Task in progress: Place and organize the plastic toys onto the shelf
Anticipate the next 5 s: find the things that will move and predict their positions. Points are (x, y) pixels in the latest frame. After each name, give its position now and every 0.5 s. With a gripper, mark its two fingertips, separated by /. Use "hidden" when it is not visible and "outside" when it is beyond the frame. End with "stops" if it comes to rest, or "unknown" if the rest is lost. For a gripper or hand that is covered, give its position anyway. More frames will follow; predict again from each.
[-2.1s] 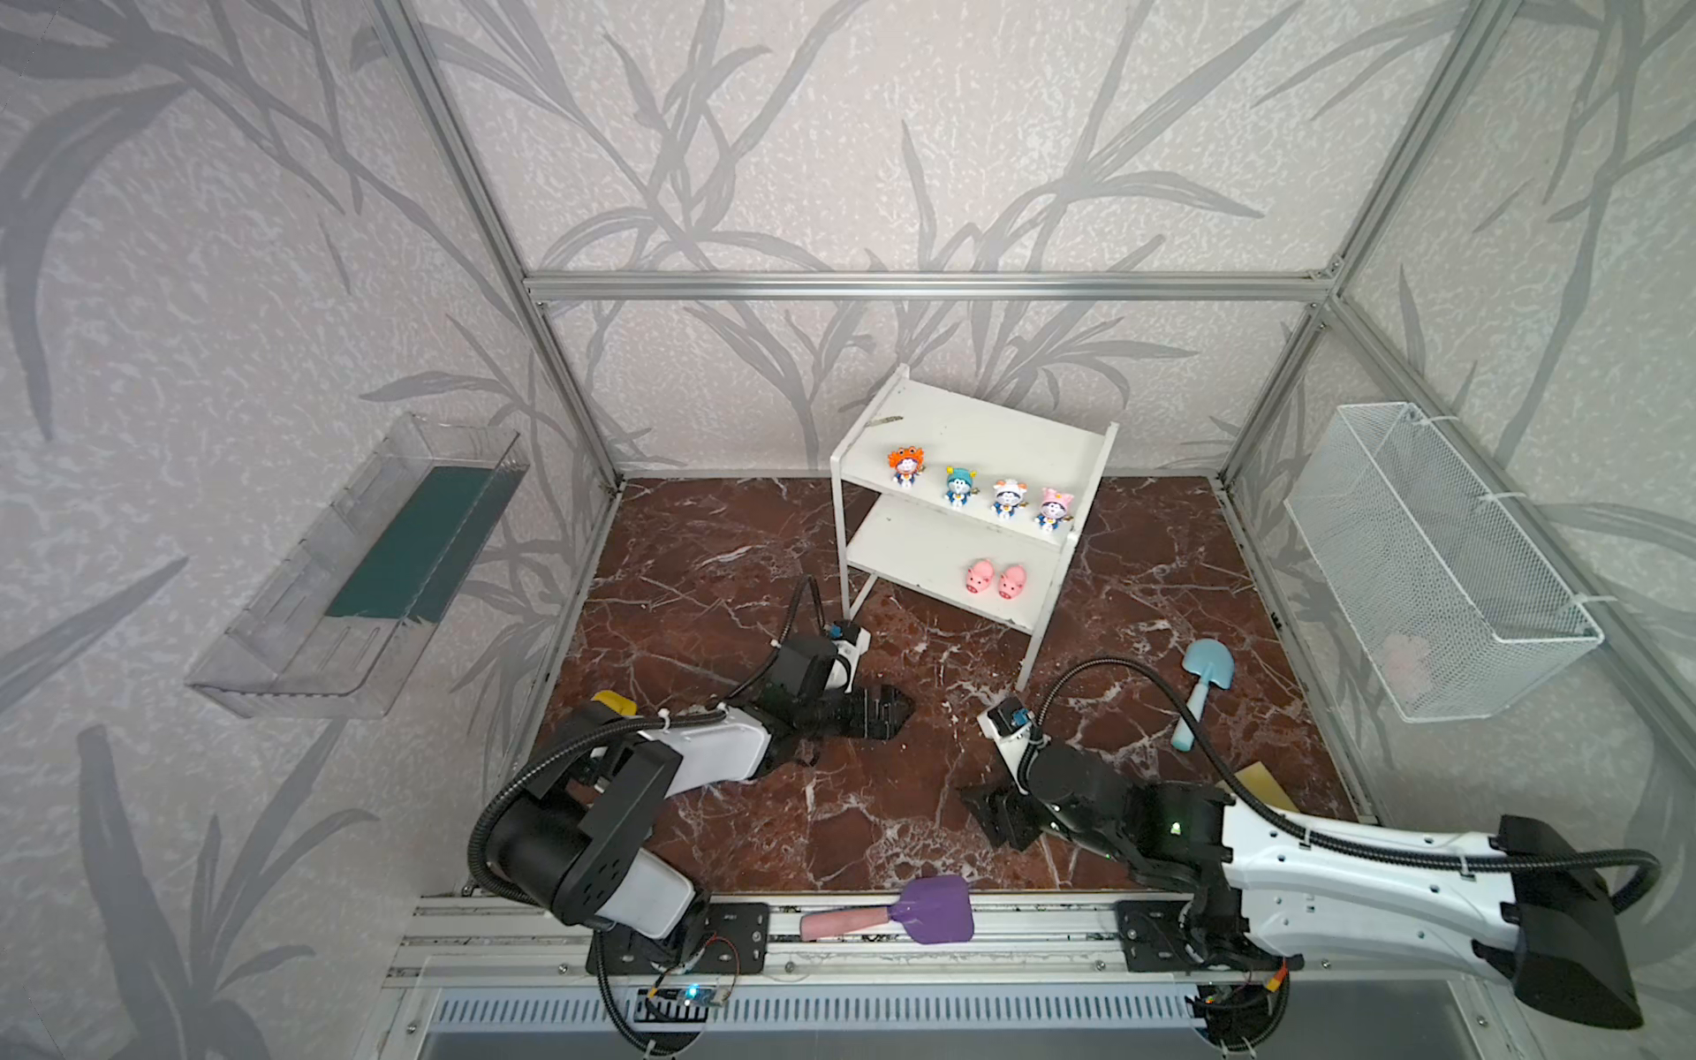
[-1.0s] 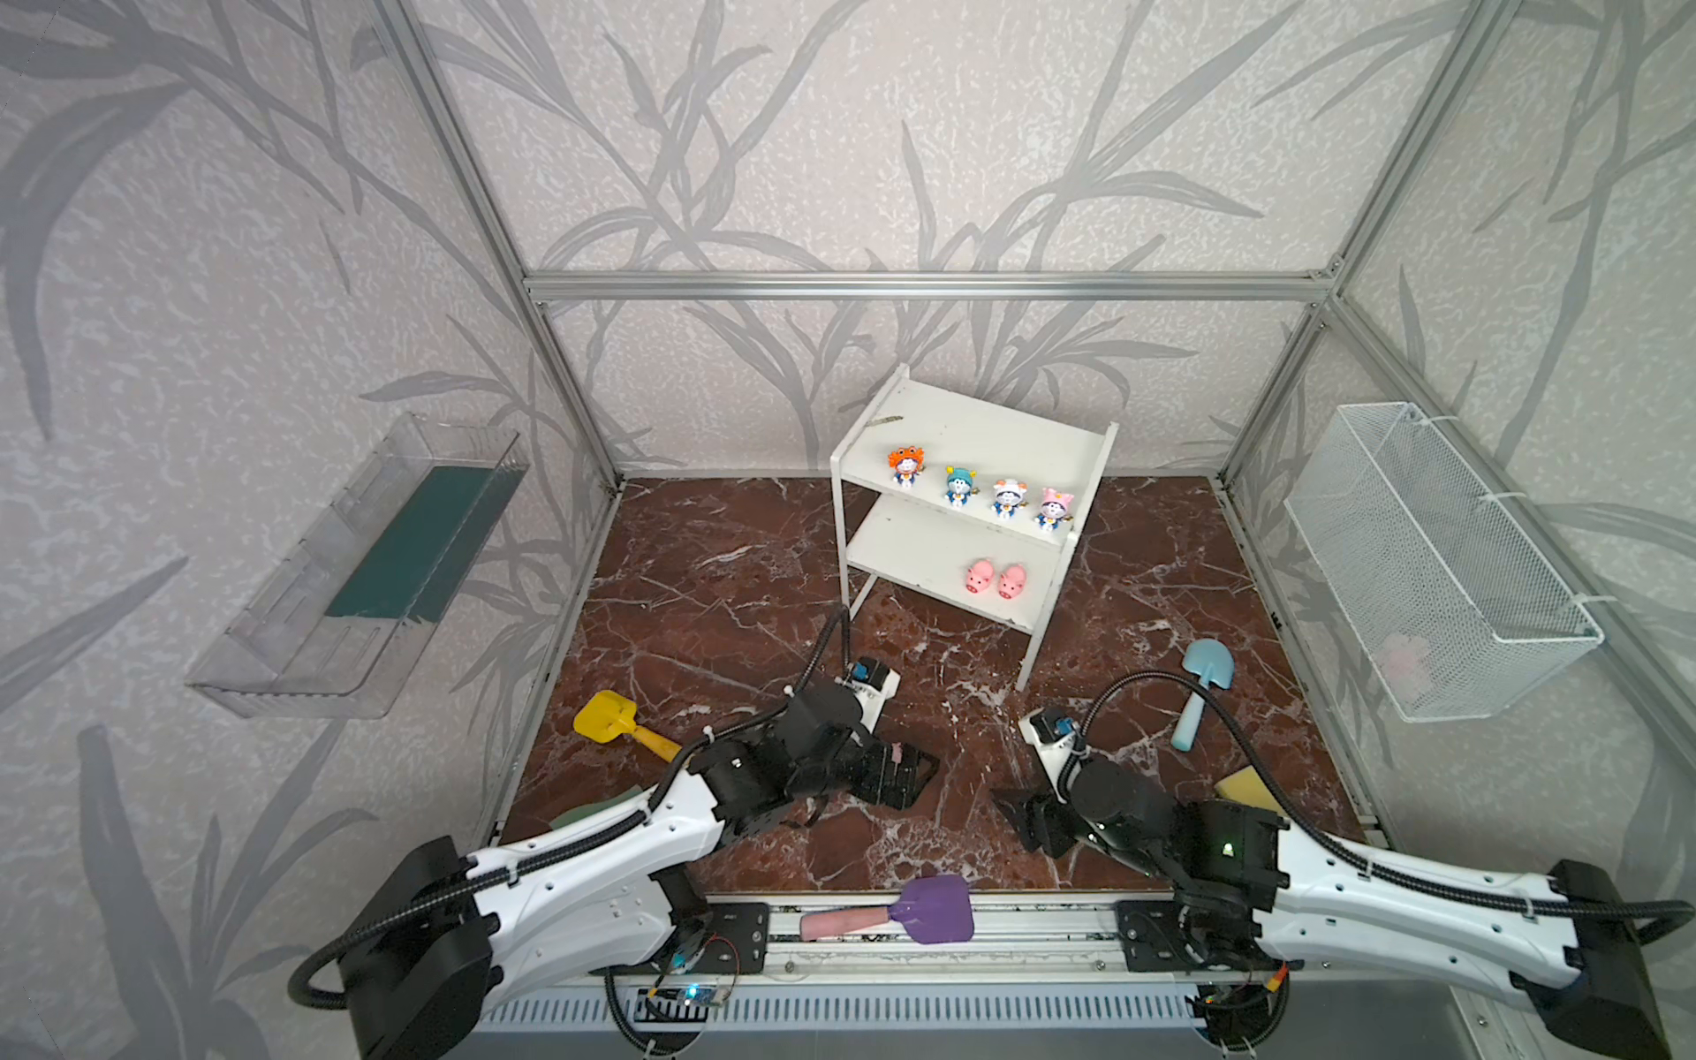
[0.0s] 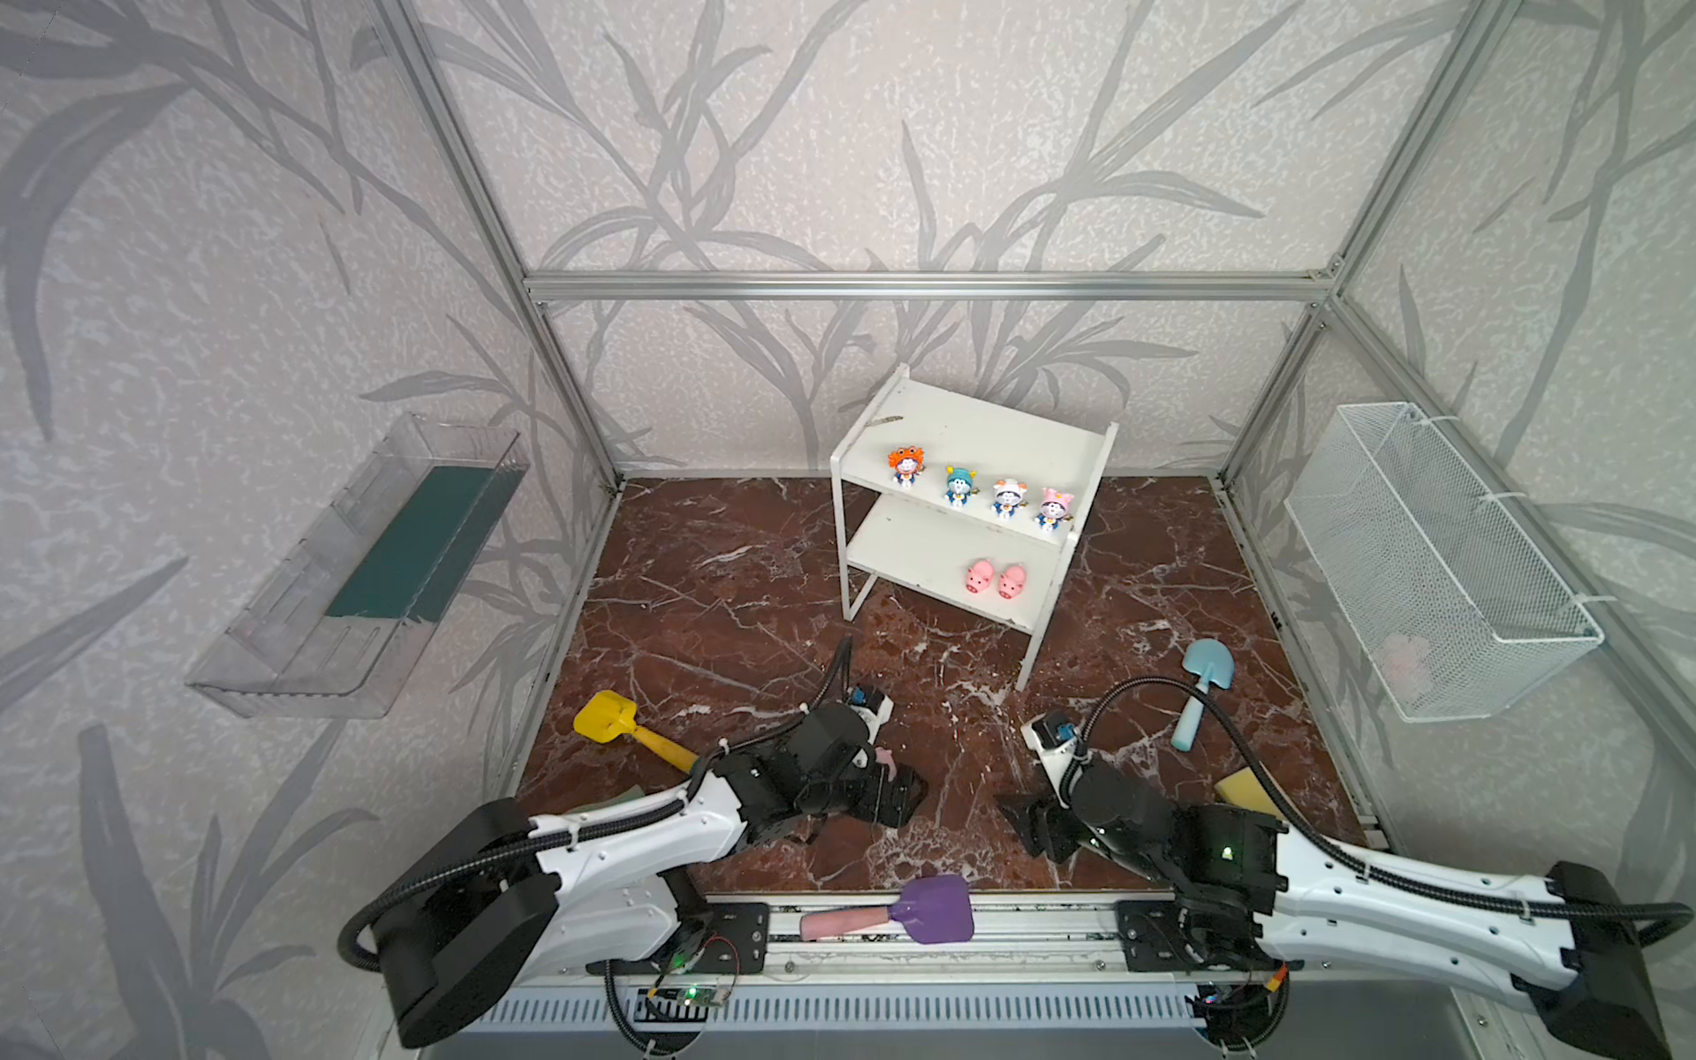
pink toy pig: (880, 763) (880, 763) hidden hidden (922, 721) (926, 721) (928, 720) (928, 718) hidden hidden hidden
left gripper: (925, 782)/(909, 814) (909, 798)/(890, 832) (962, 767)/(946, 797) (979, 752)/(961, 781) (954, 737)/(936, 774) (956, 746)/(939, 779) (957, 747)/(940, 779) (954, 734)/(939, 766) stops

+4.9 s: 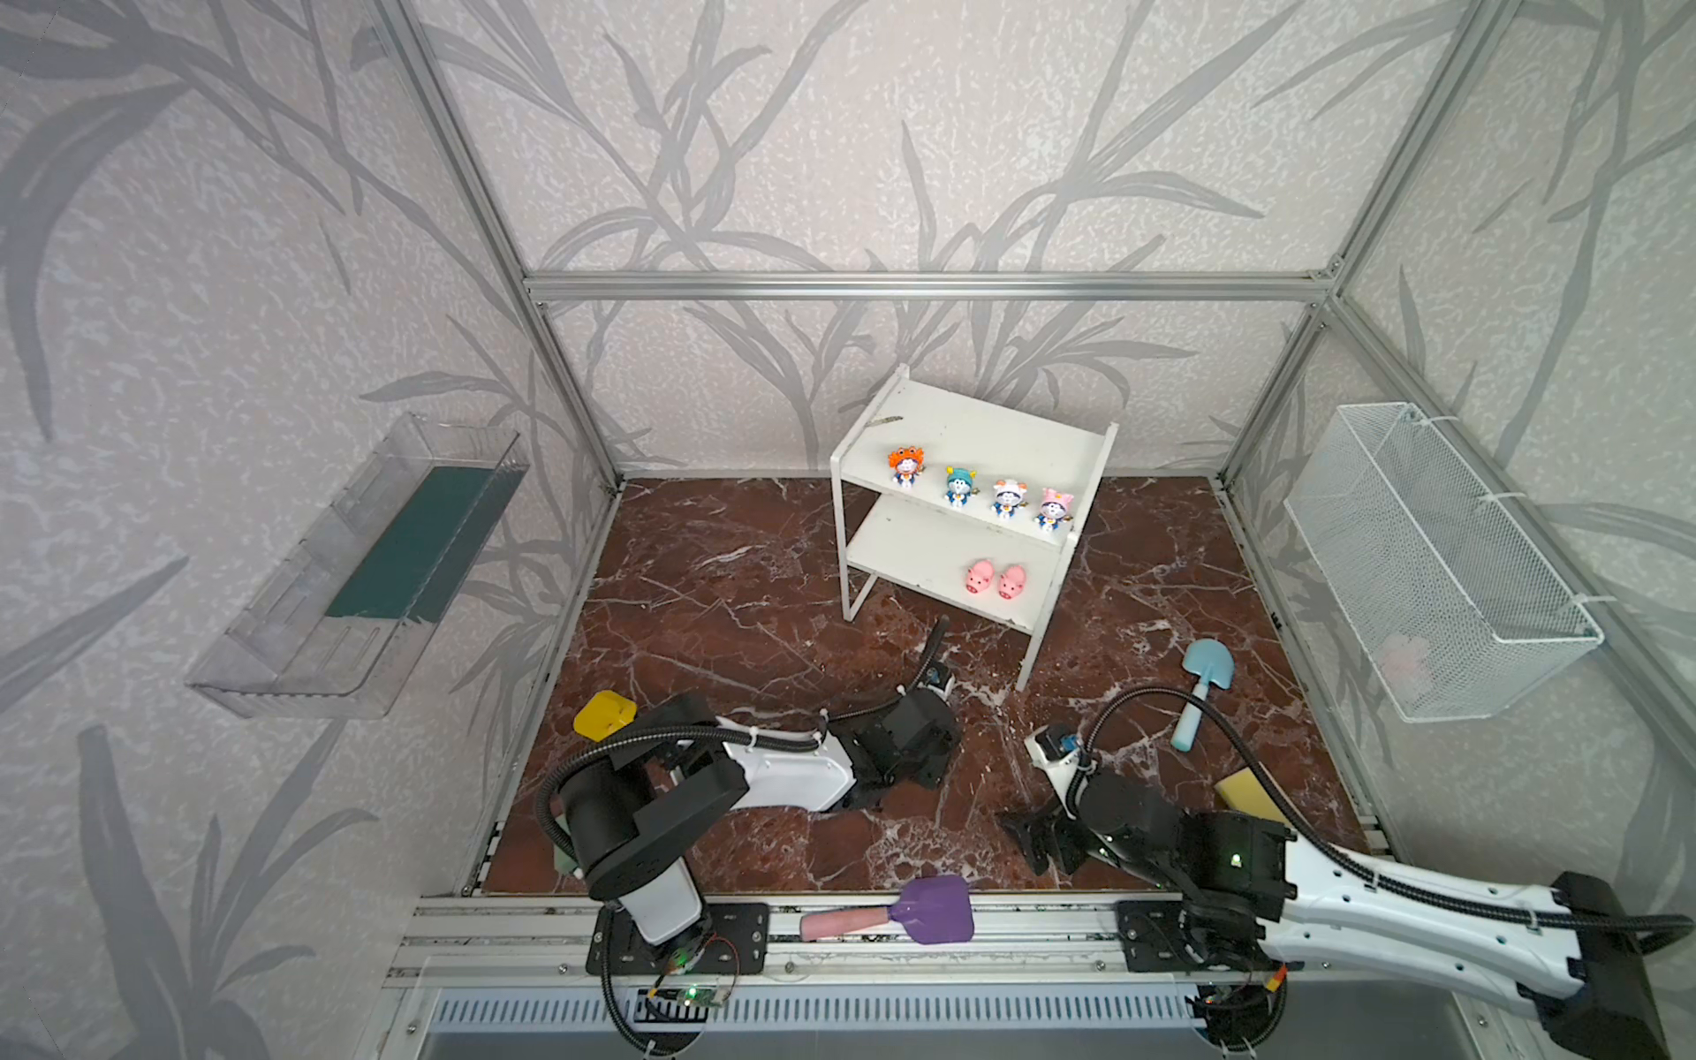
pink toy pig: hidden hidden hidden (920, 612) (936, 583) (949, 573) stops
left gripper: (949, 731)/(949, 758) (922, 734)/(930, 753) (906, 694)/(920, 710) (906, 617)/(930, 631) (925, 586)/(949, 596) (939, 573)/(962, 584) (941, 566)/(965, 577) (940, 562)/(965, 573) (931, 565)/(963, 578) (906, 568)/(941, 580) (835, 637)/(876, 644)

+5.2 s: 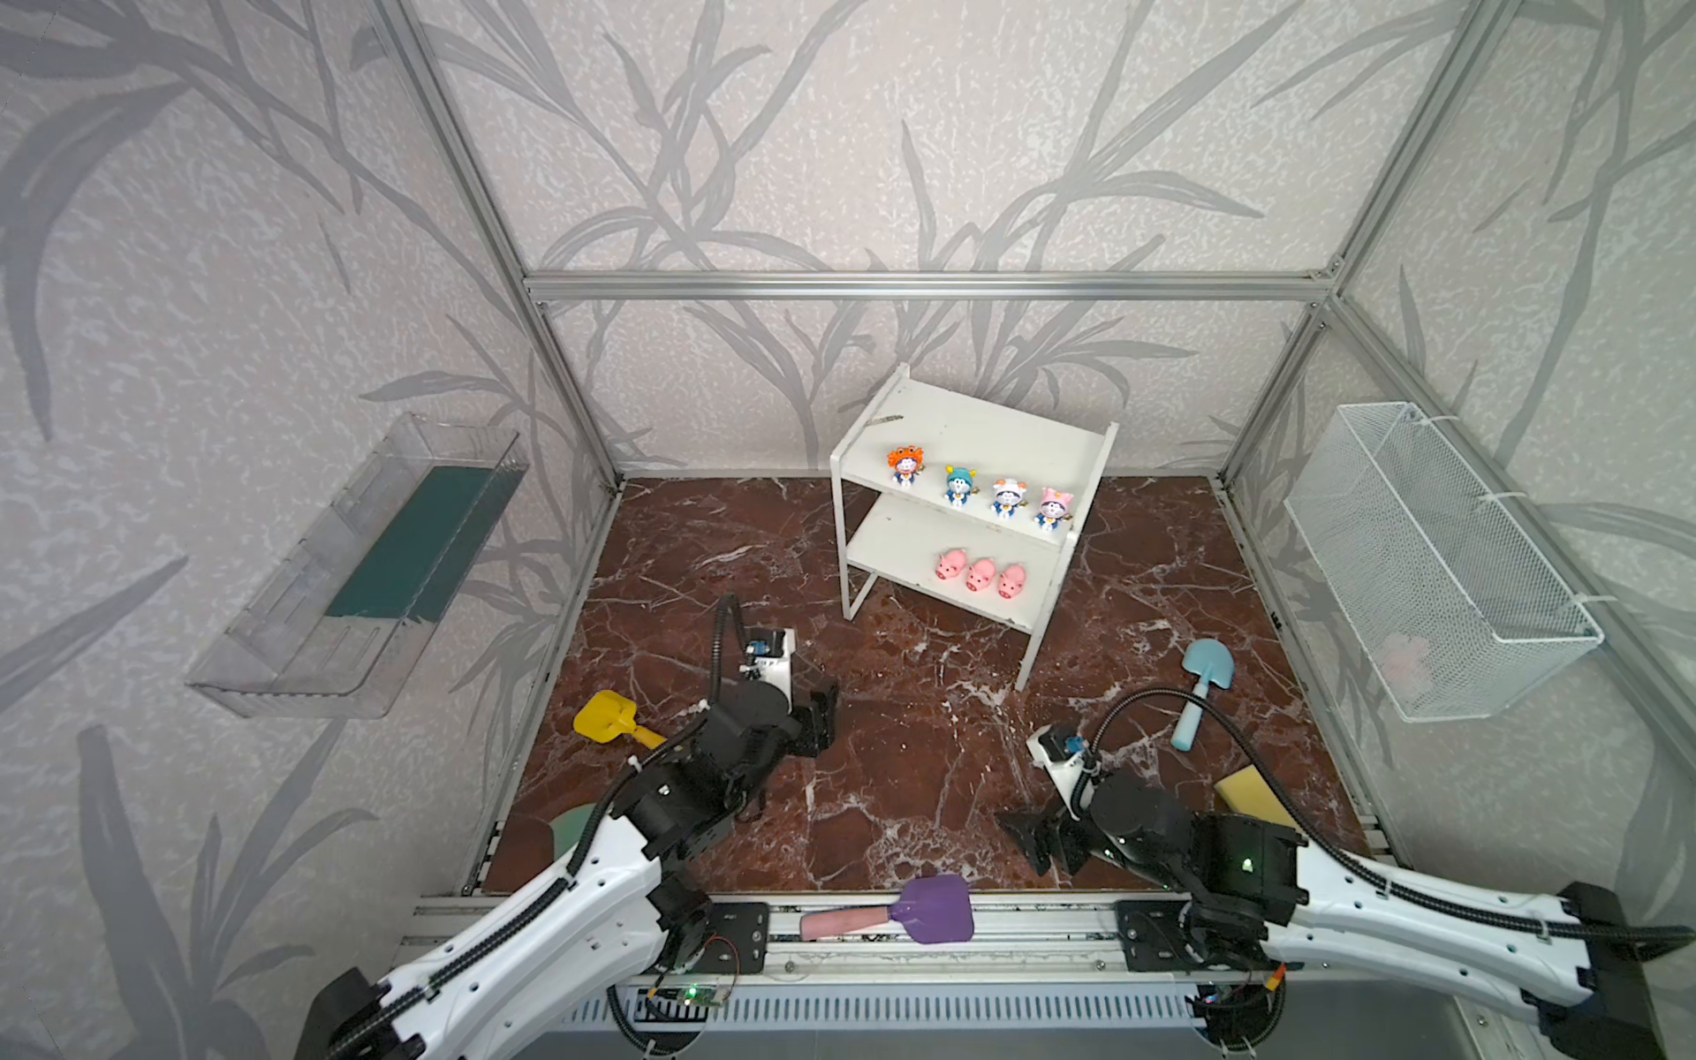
left gripper: (795, 681)/(837, 686) (779, 739)/(808, 757) (782, 749)/(807, 767) (785, 744)/(809, 759) (789, 727)/(811, 741) (813, 700)/(833, 713) (885, 686)/(901, 702) (911, 697)/(923, 716) (916, 708)/(927, 726) (912, 719)/(927, 737) (902, 725)/(918, 740)

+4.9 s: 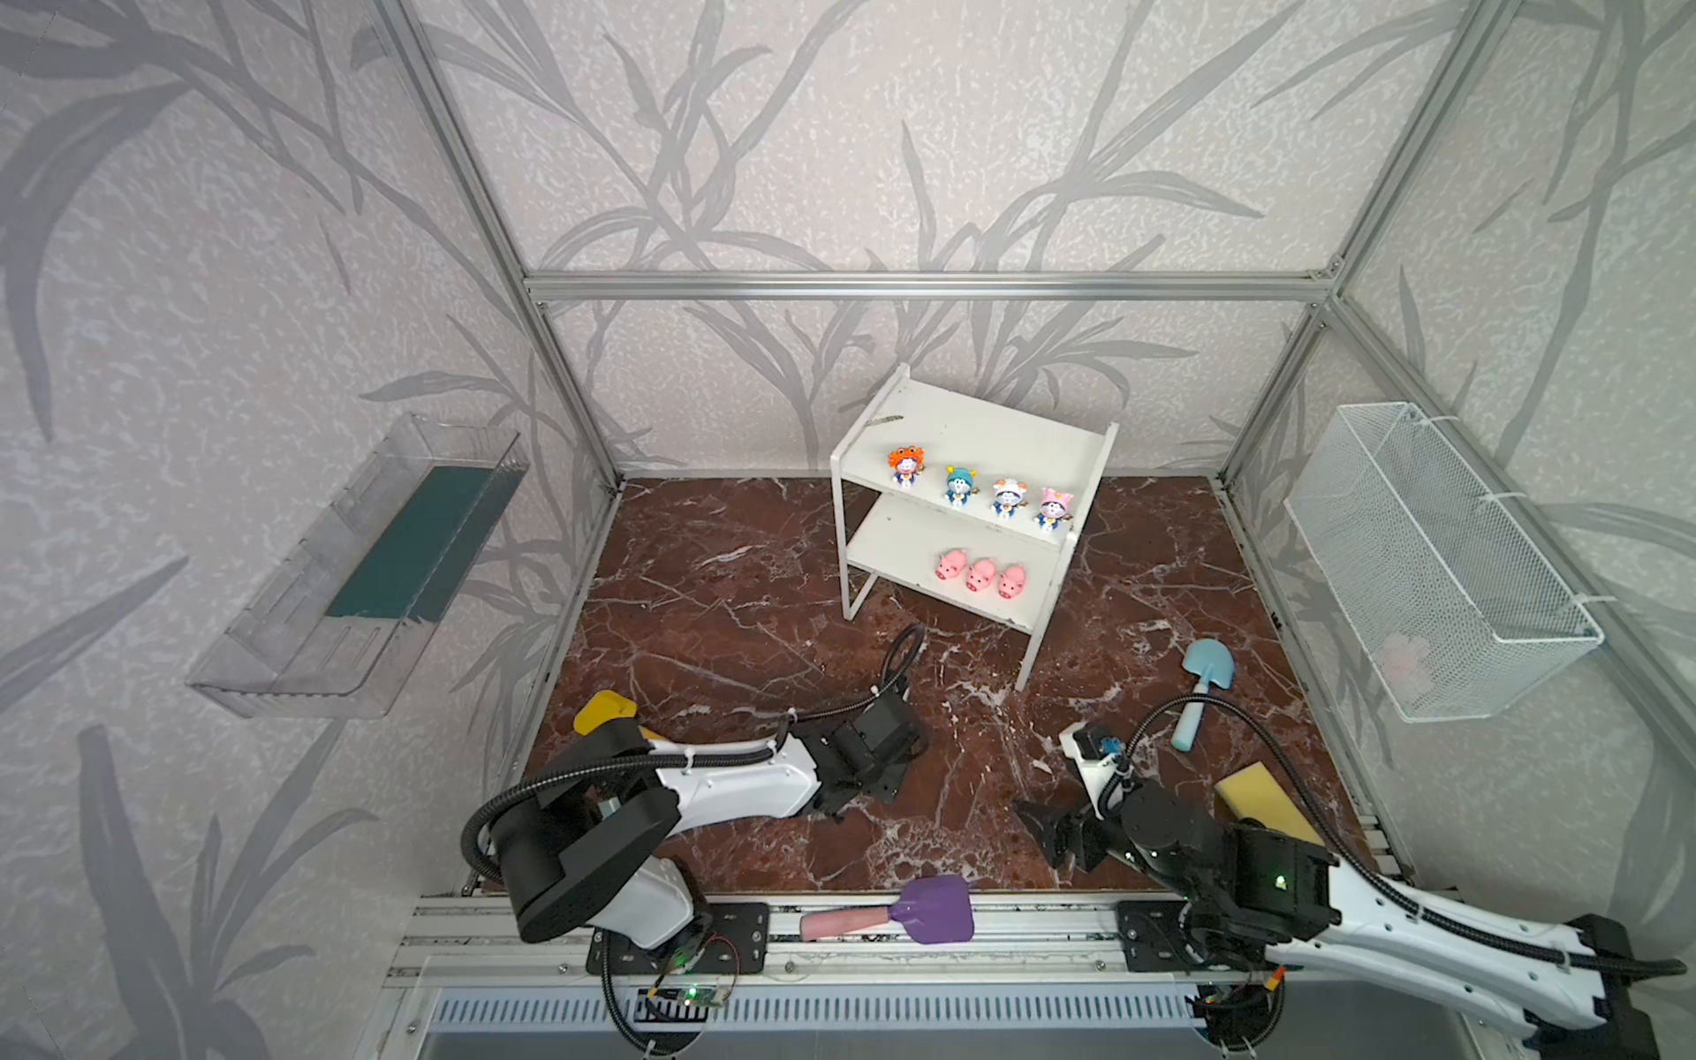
left gripper: (904, 726)/(920, 742) (895, 719)/(912, 734) (885, 712)/(905, 726) (882, 680)/(904, 693) (887, 612)/(910, 623) (896, 576)/(920, 586) (905, 566)/(928, 576) (906, 560)/(930, 571) (905, 557)/(929, 566) stops

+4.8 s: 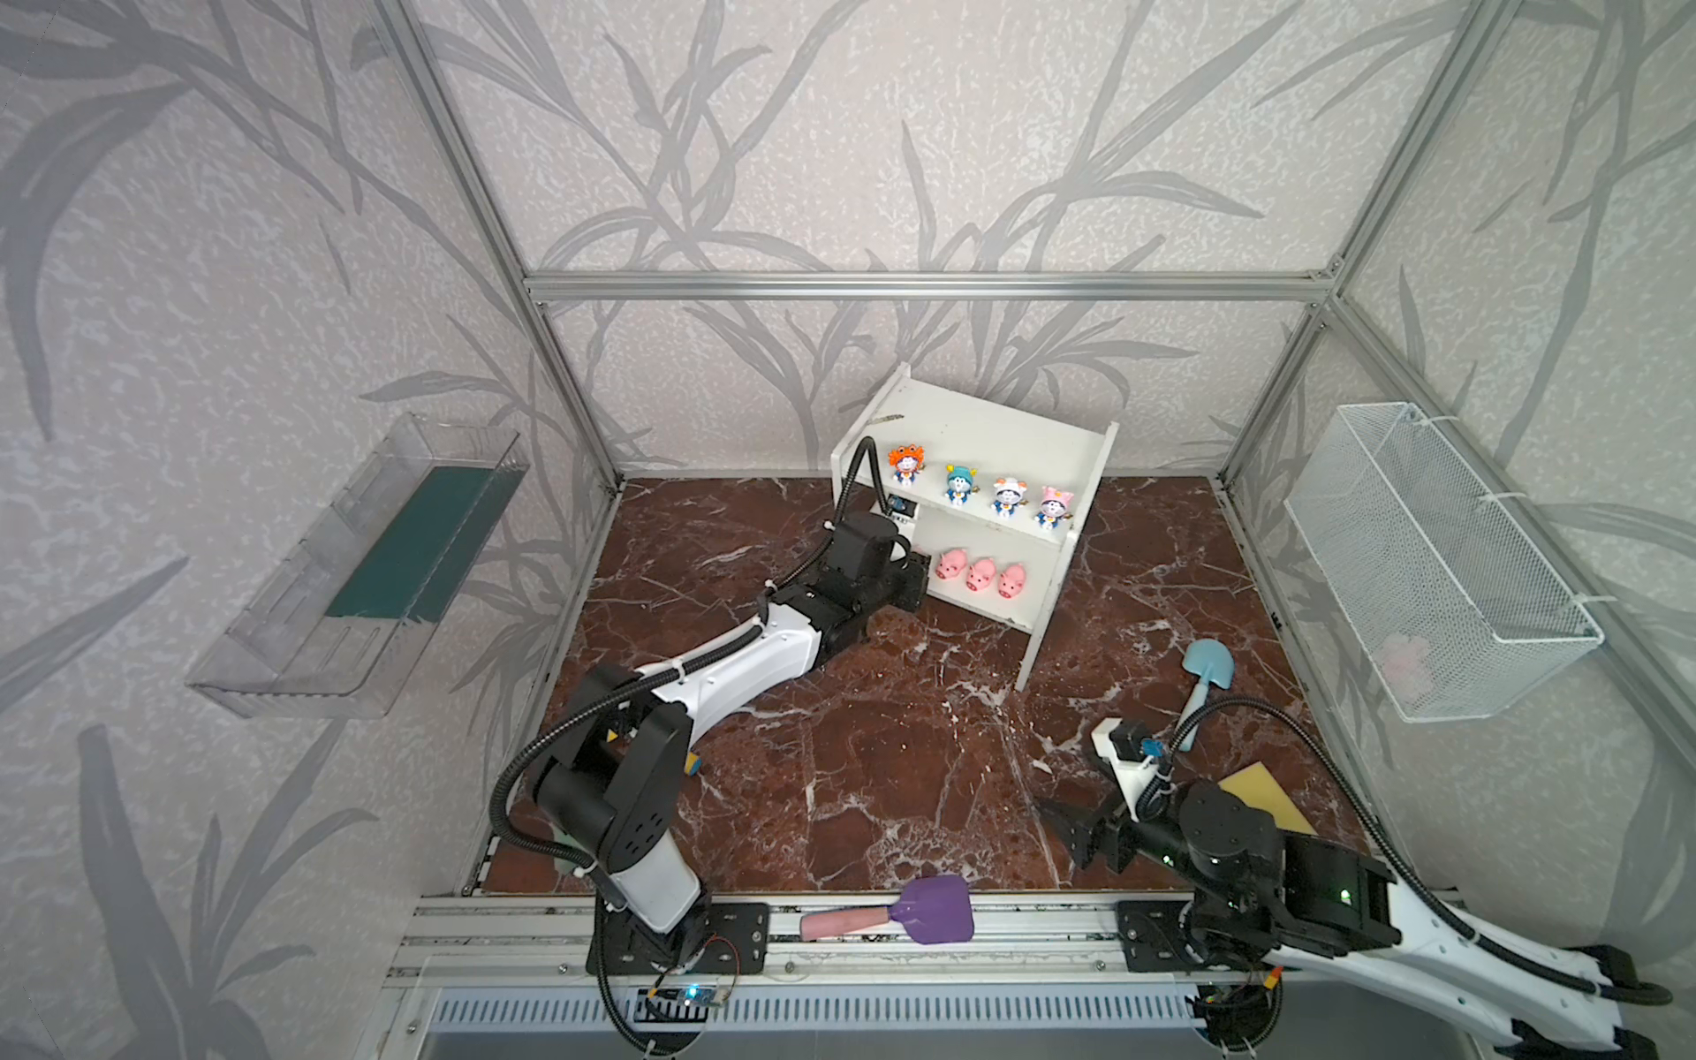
left gripper: (906, 551)/(930, 559) (908, 546)/(933, 554) (904, 546)/(936, 556) (894, 552)/(926, 562) (888, 556)/(920, 565) (884, 558)/(915, 566) (889, 553)/(921, 561) (877, 555)/(909, 563) (806, 603)/(845, 607) (753, 622)/(795, 624) (728, 621)/(768, 622)
right gripper: (1036, 800)/(1052, 824) (1038, 800)/(1054, 824) (1036, 800)/(1052, 824) (1036, 801)/(1052, 825) (1035, 803)/(1051, 827) (1034, 806)/(1049, 829) (1034, 806)/(1049, 829) (1041, 790)/(1055, 816) (1083, 724)/(1087, 754) (1102, 675)/(1103, 705) (1093, 655)/(1095, 684)

